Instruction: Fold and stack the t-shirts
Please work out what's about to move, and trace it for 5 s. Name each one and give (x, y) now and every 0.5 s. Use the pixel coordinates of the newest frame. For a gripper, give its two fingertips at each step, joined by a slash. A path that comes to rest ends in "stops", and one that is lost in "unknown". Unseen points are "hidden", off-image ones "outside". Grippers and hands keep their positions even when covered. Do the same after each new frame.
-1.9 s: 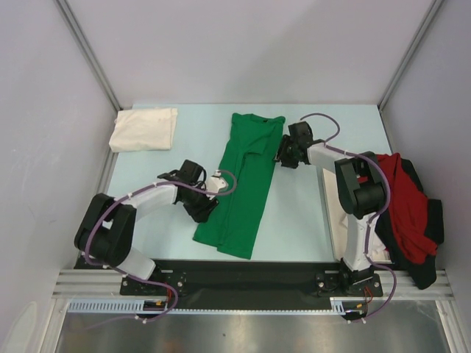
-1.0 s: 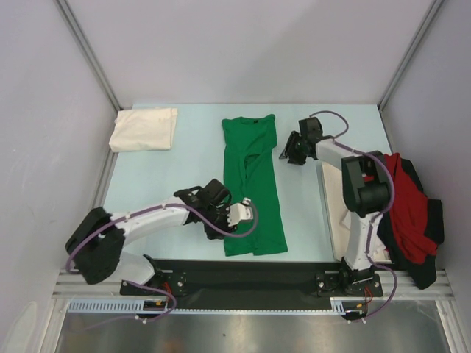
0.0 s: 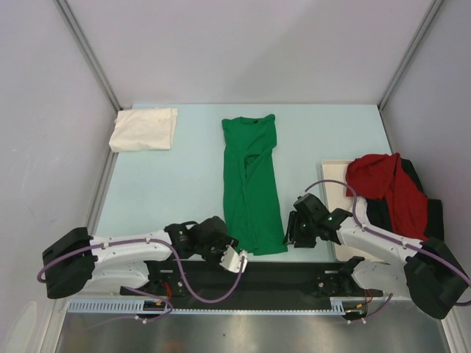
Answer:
green t-shirt: (252, 185) (252, 190) (252, 182) (252, 171) (252, 169) (252, 169) (252, 169) (252, 170) (253, 170) (253, 188) (252, 191)
robot's left gripper: (229, 243)/(224, 255) (229, 252)/(229, 252) (227, 230)/(227, 230) (227, 183)/(227, 183) (224, 170)/(229, 177) (217, 172)/(222, 181) (225, 201)/(227, 214) (225, 207)/(225, 221) (231, 210)/(231, 210) (219, 220)/(219, 220) (216, 200)/(216, 200)
robot's right gripper: (284, 243)/(294, 245) (282, 254)/(282, 254) (285, 228)/(285, 228) (280, 180)/(280, 180) (281, 169)/(288, 172) (284, 188)/(296, 191) (277, 208)/(289, 212) (280, 213)/(280, 213) (280, 214)/(280, 214) (276, 229)/(276, 229) (284, 210)/(284, 210)

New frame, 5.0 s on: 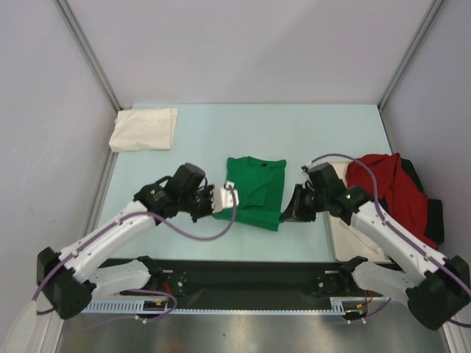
green t-shirt: (252, 192) (254, 185) (254, 182) (254, 182) (253, 183) (253, 183) (253, 183) (253, 183) (225, 166) (188, 142) (159, 128)
robot's left gripper: (215, 210)/(215, 210) (228, 159)/(228, 159) (220, 144)/(226, 151) (210, 171)/(217, 177) (231, 189)/(232, 190) (221, 176)/(230, 183) (223, 177)/(235, 179) (240, 179)/(240, 179) (209, 151)/(209, 151) (170, 121)/(170, 121) (145, 110)/(145, 110)
robot's right gripper: (282, 219)/(282, 219) (287, 171)/(287, 171) (291, 159)/(298, 164) (279, 170)/(292, 174) (272, 194)/(272, 194) (284, 198)/(285, 198) (290, 189)/(295, 192) (296, 185)/(301, 188) (305, 180)/(311, 182) (313, 181)/(319, 183) (315, 181)/(320, 183)

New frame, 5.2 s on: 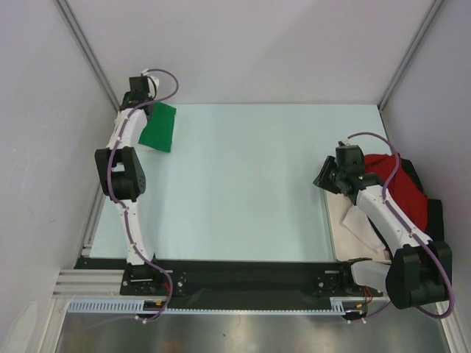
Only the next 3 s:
robot's left gripper: (134, 113)/(134, 113) (112, 117)/(134, 122) (105, 120)/(130, 127) (135, 177)/(158, 186) (140, 200)/(164, 209) (139, 198)/(163, 206) unknown
robot's right gripper: (315, 182)/(321, 184) (315, 179)/(324, 183) (312, 175)/(326, 181) (312, 186)/(329, 192) (314, 192)/(332, 198) (314, 192)/(333, 198) unknown

